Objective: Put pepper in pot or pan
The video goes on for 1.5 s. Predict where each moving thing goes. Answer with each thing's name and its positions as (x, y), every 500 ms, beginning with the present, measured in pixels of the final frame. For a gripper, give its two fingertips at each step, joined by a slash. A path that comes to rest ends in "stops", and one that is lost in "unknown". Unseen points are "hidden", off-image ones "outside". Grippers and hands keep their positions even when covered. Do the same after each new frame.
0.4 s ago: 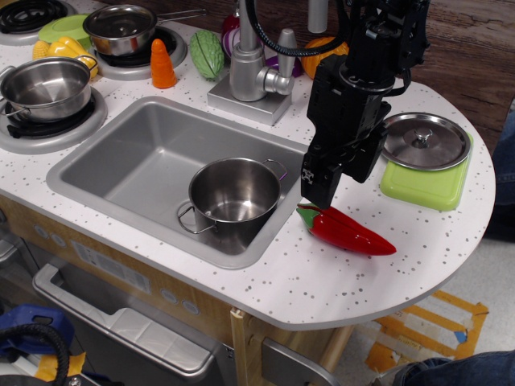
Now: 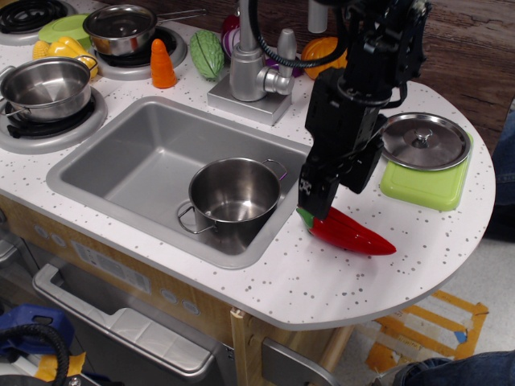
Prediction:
red chili pepper: (346, 231) (346, 231) (335, 232) (278, 197)
black robot gripper: (317, 217)/(356, 191) (312, 242)/(348, 214) (307, 241)/(333, 218) (252, 201)/(282, 184)

